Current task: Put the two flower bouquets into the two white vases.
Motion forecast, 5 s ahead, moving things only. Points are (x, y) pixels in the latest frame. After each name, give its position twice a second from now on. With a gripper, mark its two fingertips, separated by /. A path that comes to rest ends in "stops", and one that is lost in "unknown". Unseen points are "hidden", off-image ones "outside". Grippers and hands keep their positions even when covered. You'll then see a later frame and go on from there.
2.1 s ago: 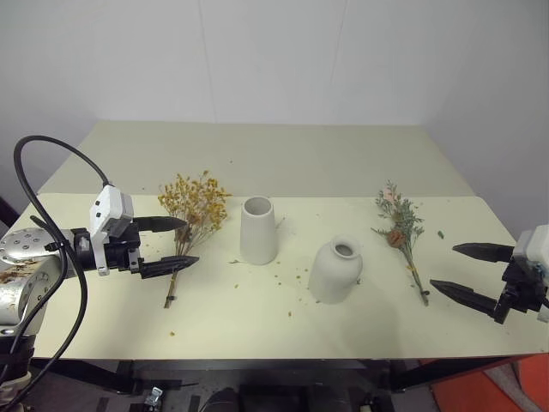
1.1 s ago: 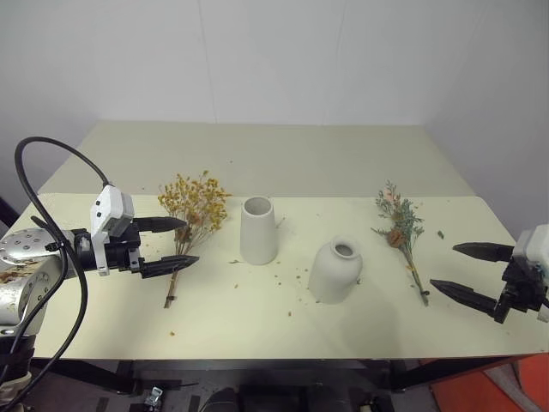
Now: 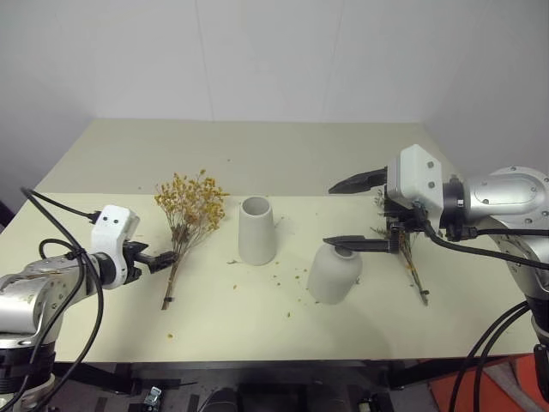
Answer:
yellow flower bouquet: (188, 221) (188, 220) (191, 198) (195, 161) (179, 33) (183, 21) (227, 50) (254, 65) (262, 87) (264, 115) (274, 129)
left gripper: (148, 245)/(177, 255) (167, 256)/(190, 262) (177, 240)/(189, 243) (181, 209)/(184, 211) (190, 96)/(194, 98) (214, 75)/(218, 77) (249, 124)/(251, 126) (272, 133)/(274, 136) (278, 155)/(280, 158) (275, 155)/(278, 169) (267, 162)/(267, 188)
right gripper: (329, 191)/(323, 239) (333, 191)/(327, 238) (336, 191)/(331, 237) (338, 191)/(332, 237) (340, 192)/(329, 237) (335, 182)/(316, 225) (335, 184)/(313, 224) (332, 186)/(311, 227) (332, 186)/(311, 227) (333, 185)/(311, 225) (334, 182)/(312, 222)

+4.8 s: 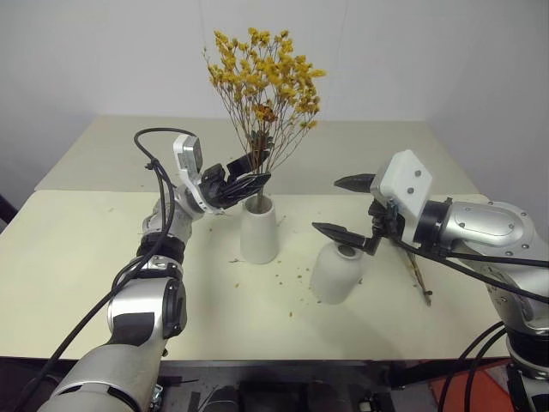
yellow flower bouquet: (264, 114) (281, 148) (274, 166) (275, 166) (274, 166) (268, 166) (264, 167) stops
green bouquet with pine cone: (404, 233) (404, 233) (402, 233) (402, 233) (401, 231) (400, 230) (398, 229) (398, 228) (428, 188) (470, 116) (455, 97)
left gripper: (269, 152)/(271, 174) (260, 177)/(259, 204) (240, 197)/(241, 222) (199, 174)/(202, 202) (232, 154)/(215, 202) (250, 206)/(233, 255) (258, 236)/(242, 286) (250, 242)/(234, 290) (249, 240)/(238, 286) (252, 240)/(246, 285) (257, 247)/(252, 290)
right gripper: (334, 183)/(312, 223) (335, 181)/(312, 221) (335, 182)/(312, 221) (340, 189)/(318, 227) (427, 176)/(395, 207) (419, 202)/(396, 235) (408, 221)/(392, 252) (403, 242)/(397, 256) (413, 222)/(410, 226) (422, 160)/(417, 163) (387, 155)/(382, 156)

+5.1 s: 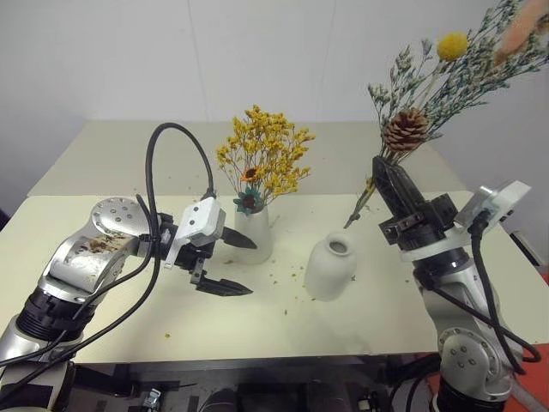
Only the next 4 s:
green bouquet with pine cone: (449, 96) (419, 139) (403, 161) (388, 183) (375, 209) (365, 215) stops
left gripper: (257, 248)/(253, 292) (256, 252)/(252, 295) (256, 254)/(251, 297) (256, 255)/(250, 298) (258, 256)/(252, 299) (259, 257)/(253, 301) (228, 246)/(225, 290) (197, 234)/(198, 278) (183, 228)/(184, 273)
right gripper: (378, 156)/(373, 158) (359, 195)/(353, 197) (360, 203)/(344, 209) (362, 211)/(335, 221) (374, 218)/(338, 239) (387, 223)/(347, 251) (422, 233)/(390, 267) (457, 244)/(434, 282) (476, 245)/(459, 287)

